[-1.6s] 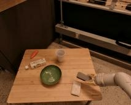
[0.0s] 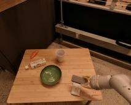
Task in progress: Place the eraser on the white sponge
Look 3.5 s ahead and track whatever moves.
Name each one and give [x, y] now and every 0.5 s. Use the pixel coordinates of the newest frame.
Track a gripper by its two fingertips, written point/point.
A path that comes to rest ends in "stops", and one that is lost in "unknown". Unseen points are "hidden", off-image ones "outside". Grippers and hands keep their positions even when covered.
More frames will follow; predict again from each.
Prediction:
dark gray eraser: [79, 80] [79, 80] [78, 81] [75, 84] [75, 85] [76, 85] [76, 85] [76, 87]
robot's right gripper: [83, 82]/[83, 83] [83, 82]/[82, 84] [82, 81]/[81, 85] [79, 86]/[79, 87] [80, 87]/[80, 88] [81, 87]/[80, 88] [81, 83]/[80, 92] [81, 81]/[80, 94]

